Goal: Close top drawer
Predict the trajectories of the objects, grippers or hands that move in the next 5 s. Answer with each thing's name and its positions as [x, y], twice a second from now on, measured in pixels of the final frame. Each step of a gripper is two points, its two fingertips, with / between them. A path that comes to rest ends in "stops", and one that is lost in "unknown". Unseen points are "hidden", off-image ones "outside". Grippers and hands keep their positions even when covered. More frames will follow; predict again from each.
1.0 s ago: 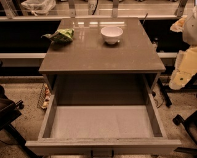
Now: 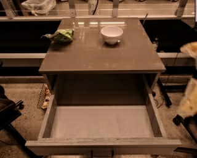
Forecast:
gray drawer with black handle: [103, 115] [103, 115] [103, 115] [103, 115] [103, 115] [103, 114] [103, 111] [103, 107] [102, 102] [102, 95] [102, 88]
robot gripper with yellowish fingers: [181, 49]/[181, 113] [184, 89]/[182, 145] [182, 132]/[182, 157] [179, 142]/[180, 157] [176, 151]/[178, 157] [169, 156]/[171, 156] [155, 150]/[156, 152] [140, 143]/[141, 147] [128, 133]/[128, 136] [122, 123]/[123, 125] [117, 113]/[117, 116]

